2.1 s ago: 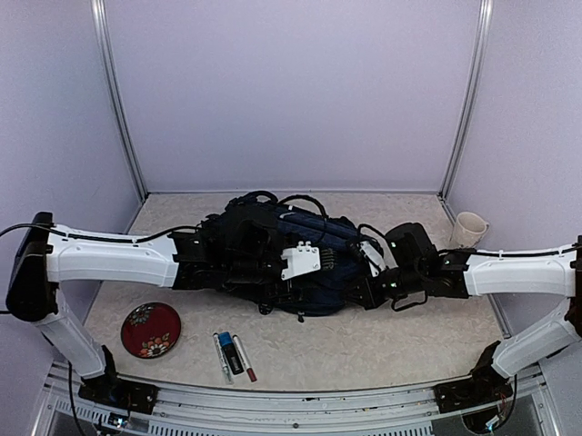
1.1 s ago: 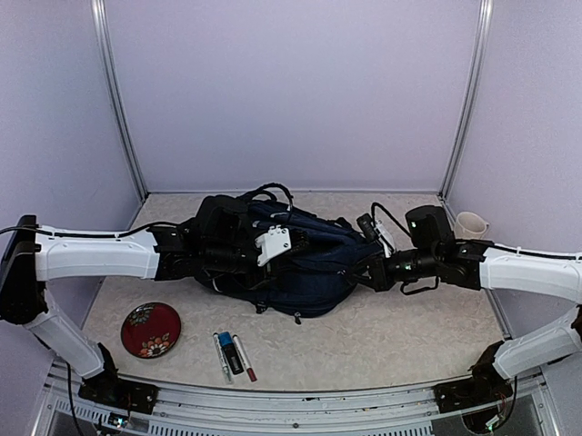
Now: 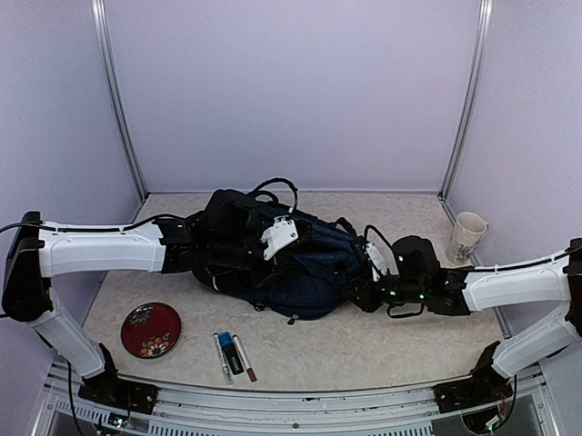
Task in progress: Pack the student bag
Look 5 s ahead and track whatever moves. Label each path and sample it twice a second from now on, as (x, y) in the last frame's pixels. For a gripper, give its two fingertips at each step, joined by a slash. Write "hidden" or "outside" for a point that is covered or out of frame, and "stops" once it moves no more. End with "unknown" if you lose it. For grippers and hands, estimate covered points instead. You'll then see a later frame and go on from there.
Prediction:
robot's left gripper: (298, 262)/(298, 263) (298, 262)/(298, 262) (299, 255)/(302, 268) (322, 249)/(326, 274) (311, 248)/(315, 269) (314, 263)/(314, 264) (305, 257)/(305, 258) (280, 248)/(284, 260) (333, 240)/(344, 288) (338, 261)/(338, 263) (299, 270)/(300, 274)
robot's right gripper: (339, 291)/(342, 290) (335, 290)/(341, 287) (338, 285)/(338, 285) (337, 284)/(339, 283) (329, 284)/(335, 280) (327, 277)/(330, 275) (349, 266)/(349, 266) (365, 262)/(365, 262) (359, 269)/(359, 269) (364, 268)/(364, 268) (355, 265)/(355, 265)

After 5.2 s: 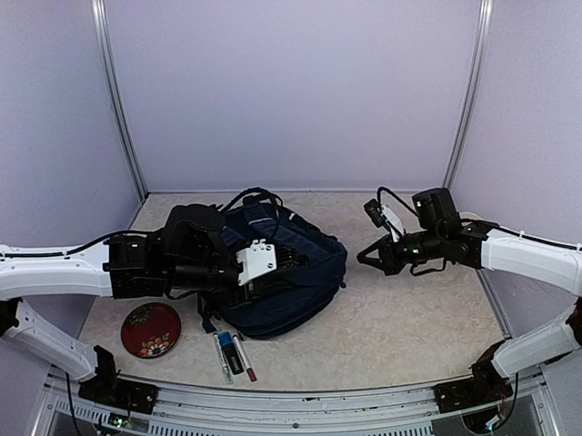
navy blue backpack: (270, 269) (270, 271) (271, 270) (272, 269) (273, 269) (276, 270) (295, 258) (303, 268) (282, 275) (277, 271) (275, 271)
robot's left gripper: (285, 275)/(286, 279) (283, 276)/(284, 280) (287, 274)/(287, 278) (288, 274)/(288, 278) (289, 272)/(290, 277) (294, 279)/(295, 283) (305, 230)/(306, 234) (295, 243)/(304, 289) (328, 239)/(347, 288) (316, 240)/(341, 276) (314, 261)/(316, 264)
robot's right gripper: (359, 259)/(359, 259) (359, 268)/(360, 268) (338, 291)/(341, 286) (331, 287)/(334, 284) (338, 280)/(338, 280) (361, 275)/(361, 275) (385, 222)/(385, 221) (371, 241)/(371, 241) (339, 253)/(340, 252) (334, 259)/(335, 259) (350, 265)/(350, 265)

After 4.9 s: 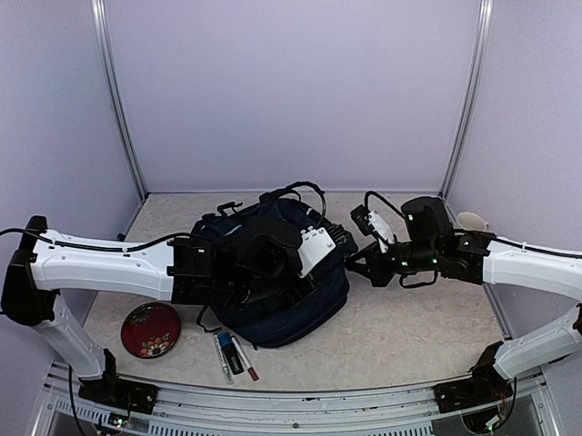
navy blue backpack: (276, 271) (268, 273) (255, 279) (249, 276) (245, 273) (246, 270) (252, 260) (250, 262) (259, 250) (284, 216) (299, 221)
white marker with red cap: (246, 358) (246, 358) (233, 359) stops
black highlighter with blue cap: (230, 353) (230, 353) (218, 361) stops
thin white pen: (223, 358) (223, 358) (212, 366) stops
robot's left gripper: (317, 263)/(319, 265) (296, 267)/(298, 271) (273, 281)/(273, 286) (267, 269)/(268, 275) (260, 266)/(261, 271) (261, 261)/(262, 267) (278, 228)/(280, 233) (280, 234)/(281, 239) (276, 214)/(282, 237) (222, 148)/(246, 201) (230, 176)/(249, 213)
robot's right gripper: (347, 263)/(347, 263) (352, 269)/(352, 268) (346, 271)/(347, 270) (335, 261)/(335, 261) (328, 262)/(328, 261) (340, 263)/(346, 258) (367, 241)/(381, 222) (312, 238)/(313, 196) (292, 238)/(292, 236) (324, 169)/(325, 168) (340, 171)/(341, 169)

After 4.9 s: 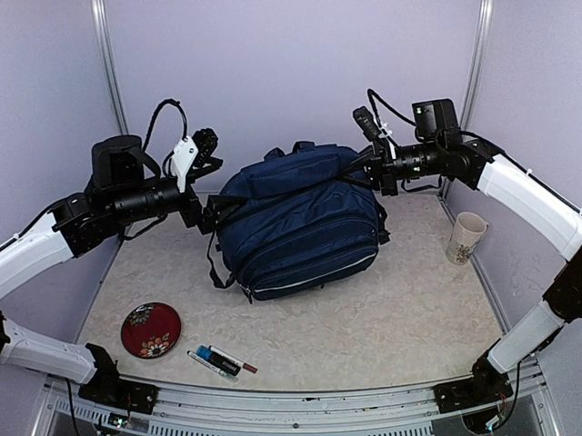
navy blue backpack: (297, 221) (307, 221) (315, 221) (314, 216) (302, 209) (292, 206) (294, 207) stops
robot's left gripper: (223, 165)/(245, 200) (246, 207)/(258, 239) (276, 238)/(276, 238) (278, 216)/(278, 216) (254, 196)/(254, 196) (236, 193)/(236, 193) (237, 196)/(238, 196) (246, 200)/(246, 200) stops
robot's right gripper: (338, 173)/(338, 171) (347, 165)/(347, 164) (350, 153)/(350, 152) (364, 115)/(381, 102) (376, 129)/(389, 115) (344, 170)/(358, 146) (287, 266)/(286, 236) (288, 261)/(276, 243) (286, 276)/(268, 261) (281, 277)/(261, 261) (276, 265)/(262, 256)

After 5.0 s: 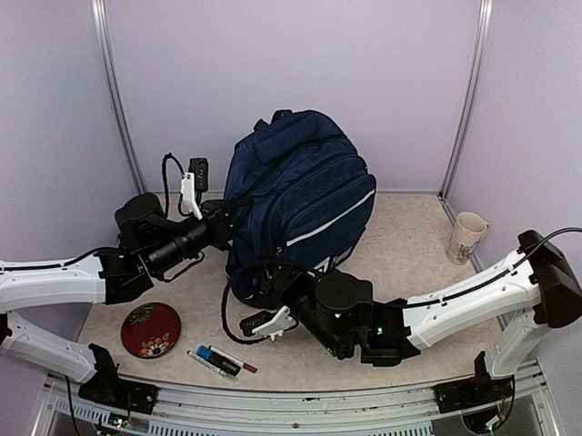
navy blue backpack: (297, 208) (292, 207) (293, 207) (289, 208) (287, 213) (288, 216) (290, 219) (293, 221) (290, 224) (290, 226) (285, 223)
robot's left gripper: (250, 201)/(251, 201) (249, 200)/(250, 200) (250, 200)/(250, 200) (249, 200)/(249, 200) (248, 199)/(248, 199) (248, 172)/(270, 189) (275, 178)/(308, 202) (285, 191)/(288, 193) (263, 199)/(265, 201) stops
robot's right gripper: (276, 266)/(262, 256) (274, 250)/(262, 239) (274, 250)/(269, 244) (266, 230)/(266, 230) (313, 156)/(314, 155) (333, 160)/(334, 160) (327, 161)/(328, 160) (344, 158)/(344, 158) (361, 173)/(361, 173) (361, 194)/(365, 195) (374, 206)/(387, 206)

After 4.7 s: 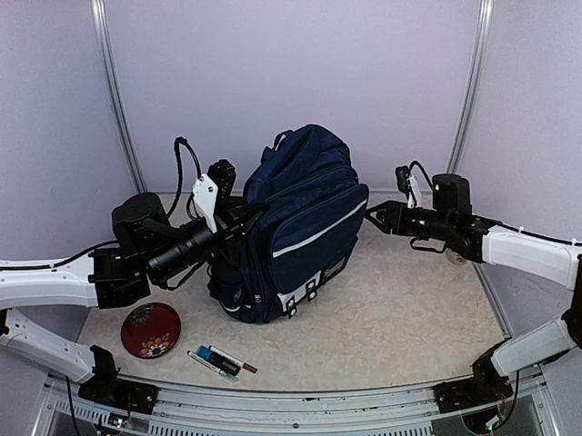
navy blue backpack: (291, 226) (281, 220) (275, 217) (274, 216) (274, 216) (274, 217) (277, 219) (279, 222) stops
white marker with red cap: (233, 359) (233, 359) (233, 359) (242, 359) (292, 362) (322, 359) (310, 264) (298, 169) (289, 162) (300, 167) hidden
robot's left gripper: (263, 200)/(265, 202) (249, 179)/(252, 180) (238, 173)/(241, 175) (236, 174)/(239, 176) (236, 174)/(238, 176) (236, 175)/(239, 176) (237, 176)/(240, 177) (247, 181)/(249, 183) (251, 184)/(253, 186) stops
robot's right gripper: (366, 213)/(377, 215) (323, 251)/(334, 241) (245, 354)/(252, 341) (244, 365)/(249, 355) (313, 370)/(314, 368) (316, 378)/(320, 367) (307, 358)/(308, 356) (320, 124)/(321, 122) (290, 161)/(291, 160) (295, 175)/(304, 157) (248, 235)/(257, 203)

